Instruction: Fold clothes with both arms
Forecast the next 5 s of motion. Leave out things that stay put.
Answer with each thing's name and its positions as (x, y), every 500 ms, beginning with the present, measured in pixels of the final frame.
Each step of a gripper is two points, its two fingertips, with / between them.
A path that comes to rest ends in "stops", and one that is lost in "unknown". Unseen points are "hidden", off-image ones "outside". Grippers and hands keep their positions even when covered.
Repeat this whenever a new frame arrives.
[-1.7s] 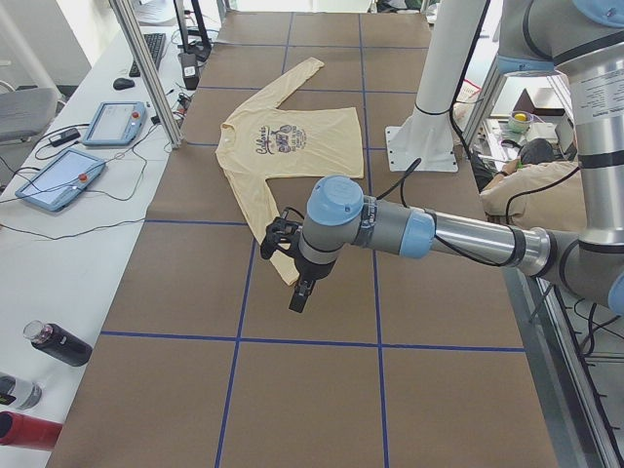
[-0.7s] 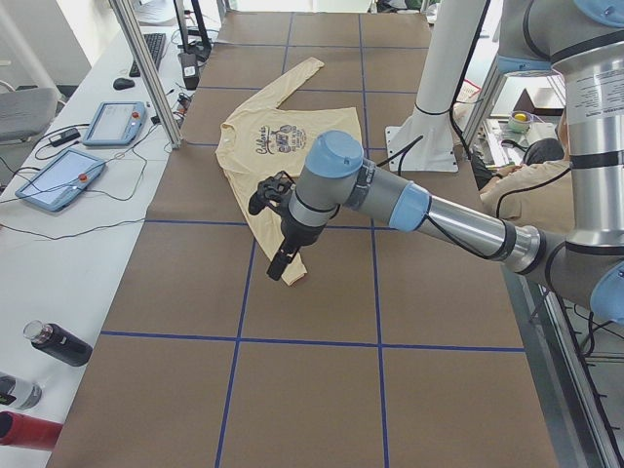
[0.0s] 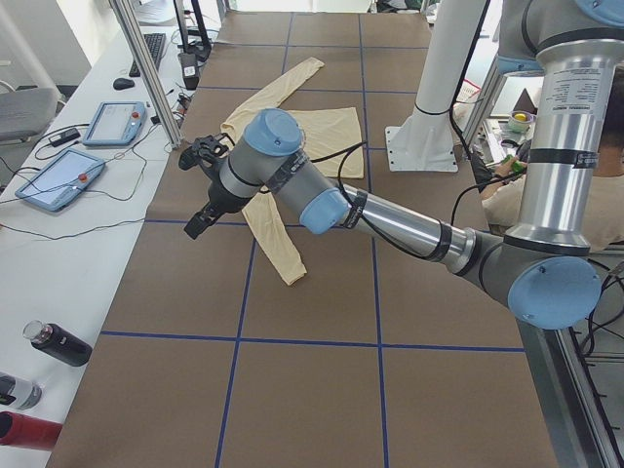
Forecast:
robot's left gripper: (193, 235)/(219, 212) (201, 229)/(228, 208) (206, 231)/(232, 210) (209, 234)/(235, 213) (210, 235)/(236, 214) stops
robot's right gripper: outside (299, 24)/(296, 18) (303, 49)/(302, 42) (304, 55)/(304, 49) (307, 60)/(307, 55) stops

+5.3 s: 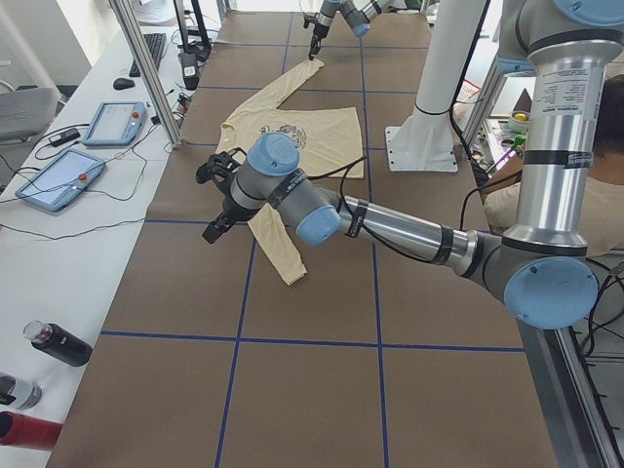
robot's right gripper: (310, 60)/(310, 57) (311, 60)/(310, 58) (311, 61)/(311, 58) (310, 59)/(310, 59) (301, 52)/(301, 52) (276, 49)/(276, 49) (254, 84)/(255, 83) (240, 125)/(240, 125) (249, 147)/(249, 146) (245, 153)/(249, 147) (239, 132)/(247, 120)

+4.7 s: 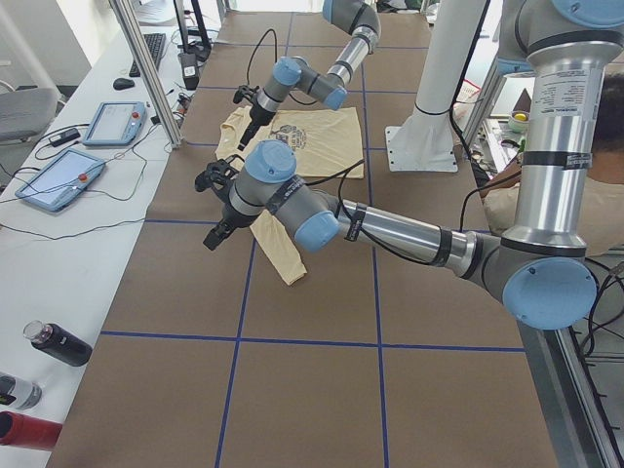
robot's left gripper: (213, 245)/(237, 222) (227, 248)/(248, 225) (251, 261)/(264, 236) (266, 280)/(276, 256) (276, 287)/(283, 264) (282, 285)/(288, 265) (286, 284)/(291, 266) (288, 286)/(293, 269) (290, 278)/(291, 276) (292, 264)/(292, 264) (282, 212)/(282, 211)
robot's right gripper: (240, 148)/(247, 138) (243, 113)/(249, 101) (266, 64)/(267, 53) (284, 34)/(281, 24) (290, 25)/(286, 18) stops

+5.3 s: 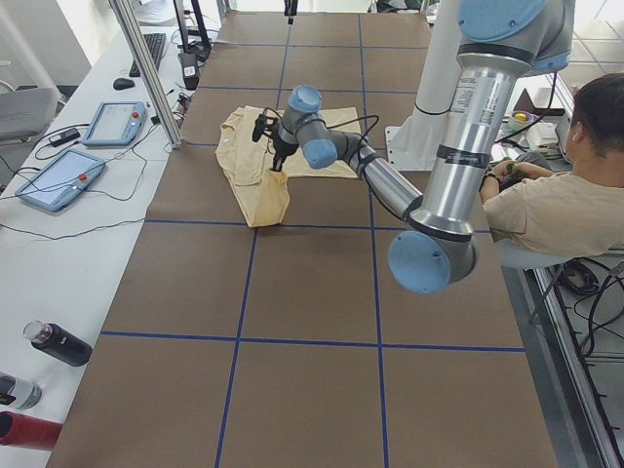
robot's left gripper: (274, 168)/(274, 168) (263, 115)/(263, 115) (253, 91)/(253, 91) (262, 95)/(262, 94) (263, 90)/(263, 89) (263, 90)/(258, 78) (271, 101)/(267, 83) (284, 127)/(286, 108) (306, 154)/(309, 134) (330, 176)/(332, 157) (352, 182)/(351, 165)
robot's right gripper: (290, 25)/(286, 17) (290, 25)/(286, 17) (290, 25)/(286, 17) (290, 25)/(286, 17) (290, 25)/(286, 17) (290, 25)/(286, 17) (288, 25)/(286, 18) (294, 42)/(294, 35) (320, 70)/(321, 62) (339, 86)/(340, 77) (342, 88)/(342, 79)

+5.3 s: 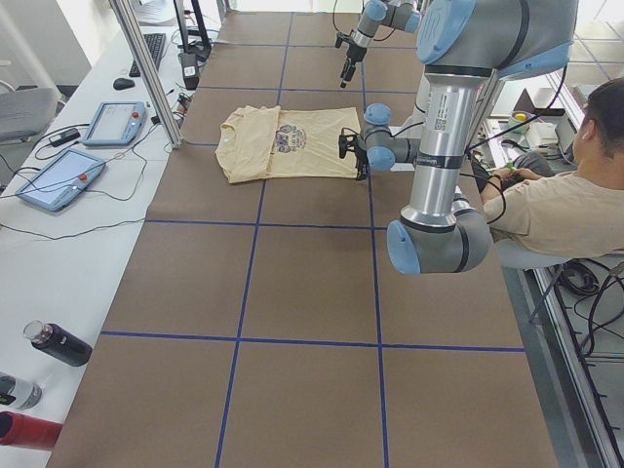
robot's left gripper: (358, 180)/(357, 168) (359, 179)/(358, 170) (360, 180)/(359, 171) (361, 179)/(361, 173) (362, 176)/(362, 175) (362, 170)/(362, 169) (363, 164)/(363, 163) stops
robot's right gripper: (342, 88)/(341, 79) (342, 88)/(341, 79) (342, 88)/(341, 79) (342, 88)/(341, 79) (342, 88)/(341, 79) (342, 89)/(342, 80) (341, 95)/(341, 86) (347, 102)/(346, 94) (353, 108)/(352, 102) (355, 112)/(355, 108) (355, 112)/(355, 109)

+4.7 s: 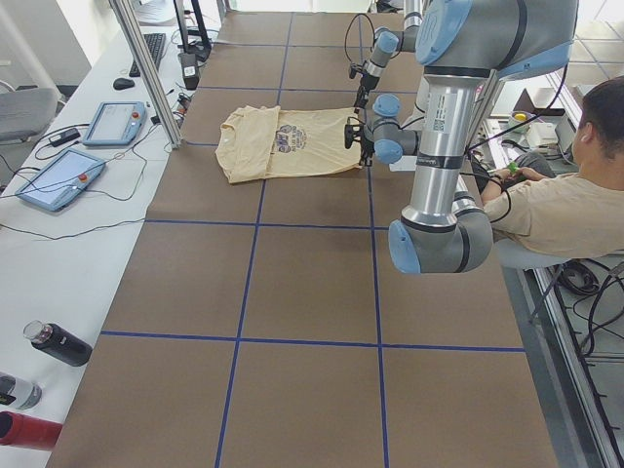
yellow long-sleeve shirt: (288, 143) (288, 143) (288, 142) (288, 139) (302, 138) (323, 138) (311, 143) (303, 145) stops
robot's left gripper: (361, 164)/(361, 164) (361, 164)/(361, 164) (361, 164)/(361, 163) (362, 152)/(362, 151) (389, 127)/(389, 127) (395, 122)/(395, 122) (351, 144)/(351, 144) (322, 140)/(322, 140) (304, 148)/(304, 148) (287, 164)/(287, 164) (279, 169)/(279, 169)
robot's right gripper: (355, 113)/(355, 108) (354, 110)/(354, 110) (352, 108)/(352, 108) (354, 100)/(353, 100) (376, 81)/(376, 81) (375, 77)/(375, 77) (336, 84)/(336, 84) (304, 80)/(304, 80) (287, 89)/(287, 89) (277, 97)/(278, 97) (275, 99)/(275, 99)

